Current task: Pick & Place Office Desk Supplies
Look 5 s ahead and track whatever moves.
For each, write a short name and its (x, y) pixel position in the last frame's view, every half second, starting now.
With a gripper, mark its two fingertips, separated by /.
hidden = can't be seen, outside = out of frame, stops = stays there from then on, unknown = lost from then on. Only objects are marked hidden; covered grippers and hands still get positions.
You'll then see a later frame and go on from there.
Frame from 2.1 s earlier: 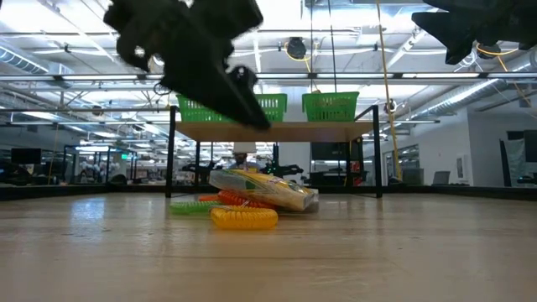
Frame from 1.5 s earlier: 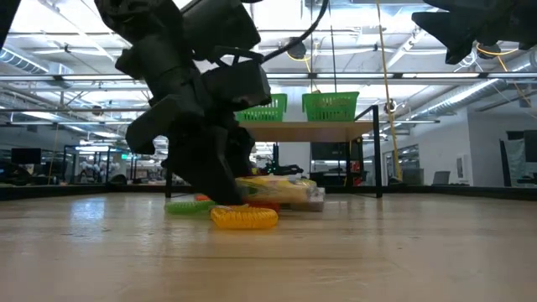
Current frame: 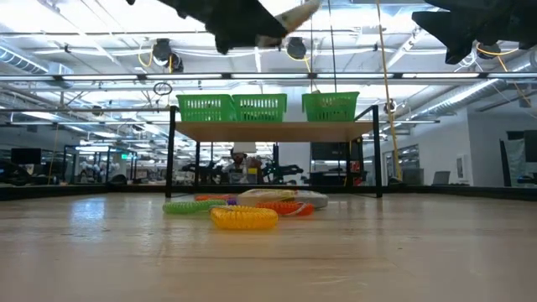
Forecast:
clear pack with yellow label: (284, 23) (272, 63) (261, 103) (259, 112) (260, 112) (260, 112) (260, 112) (260, 112) (260, 112) hidden hidden
red spiral wrist coil: (284, 208) (284, 208) (284, 208) (284, 208) (284, 208) (284, 208) (284, 208) (281, 208) (276, 208) (274, 208) (272, 205)
robot's left gripper: (283, 41)/(287, 33) (259, 46)/(267, 41) (257, 69)/(265, 61) (258, 81)/(271, 69) (274, 71)/(289, 53) (293, 55)/(297, 30) (278, 90)/(280, 72) (283, 172)/(285, 171) (282, 204)/(284, 210) (297, 186)/(300, 189) (296, 190)/(303, 192)

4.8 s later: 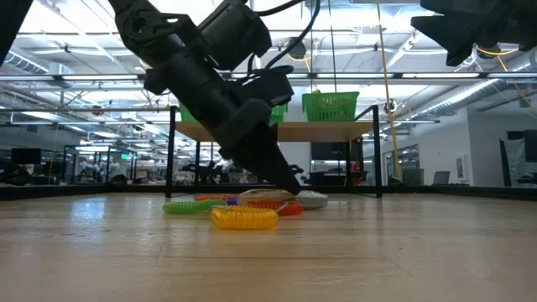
whitish pack with yellow label: (282, 199) (280, 198) (279, 197) (277, 117) (270, 42) (254, 67) (264, 92) (258, 111) stops
robot's left gripper: (296, 186)/(302, 188) (295, 199)/(304, 202) (295, 205)/(302, 206) (310, 129)/(316, 123) (275, 34)/(283, 26) (255, 72)/(264, 64) (263, 85)/(275, 72) (281, 60)/(291, 35) (259, 81)/(261, 53) (228, 144)/(234, 144) (222, 199)/(227, 210)

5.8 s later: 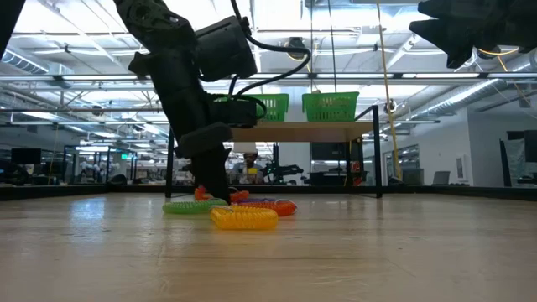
red spiral wrist coil: (221, 195) (216, 147) (211, 100) (207, 62) hidden hidden hidden hidden hidden hidden hidden
robot's left gripper: (227, 214)/(227, 214) (241, 130)/(242, 129) (216, 43)/(217, 42) (211, 73)/(215, 72) (205, 87)/(218, 84) (205, 88)/(222, 84) (253, 48)/(251, 25) (263, 124)/(261, 123) (266, 203)/(266, 211) (264, 218)/(266, 220) (269, 205)/(270, 205)

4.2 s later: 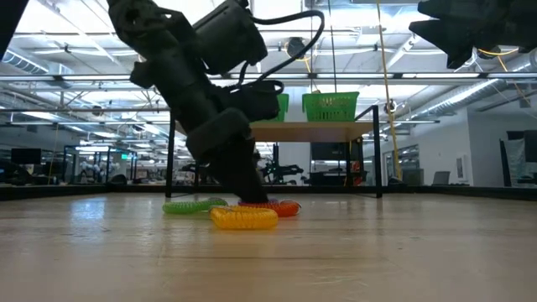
purple spiral wrist coil: (258, 202) (260, 198) (258, 176) (237, 84) (216, 58) (205, 70) hidden hidden hidden hidden hidden
robot's left gripper: (263, 217)/(265, 224) (265, 218)/(265, 219) (273, 165)/(274, 165) (252, 59)/(252, 59) (220, 54)/(222, 54) (210, 66)/(213, 65) (211, 65)/(222, 61) (232, 40)/(229, 22) (222, 153)/(215, 145) (207, 219)/(197, 228) (205, 221)/(202, 224)

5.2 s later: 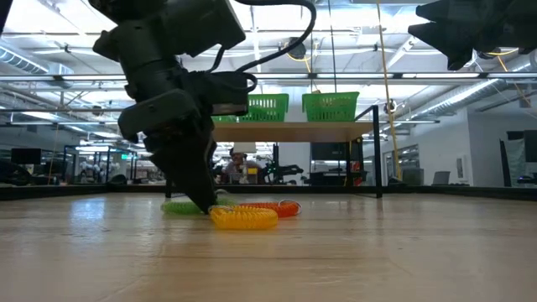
green spiral wrist coil: (198, 205) (209, 158) (224, 76) (214, 52) (202, 68) (205, 83) (208, 98) hidden hidden hidden hidden
robot's left gripper: (208, 220)/(206, 222) (230, 166)/(229, 165) (242, 66)/(242, 63) (217, 46)/(220, 46) (207, 65)/(210, 64) (216, 86)/(219, 86) (213, 92)/(220, 90) (211, 92)/(226, 89) (254, 50)/(256, 29) (273, 110)/(260, 99) (285, 198)/(286, 204)

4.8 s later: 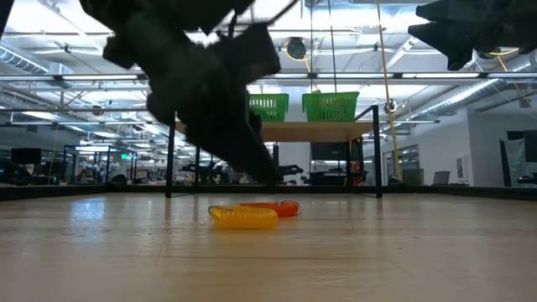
red spiral wrist coil: (269, 209) (257, 206) (257, 204) (254, 177) (240, 77) (209, 56) (211, 78) hidden hidden hidden hidden
robot's left gripper: (287, 176)/(283, 176) (271, 199)/(276, 208) (251, 216)/(261, 219) (254, 197)/(254, 197) (250, 64)/(250, 63) (211, 56)/(214, 56) (214, 85)/(216, 85) (208, 86)/(220, 84) (208, 88)/(226, 85) (251, 18)/outside (268, 71)/(242, 53)

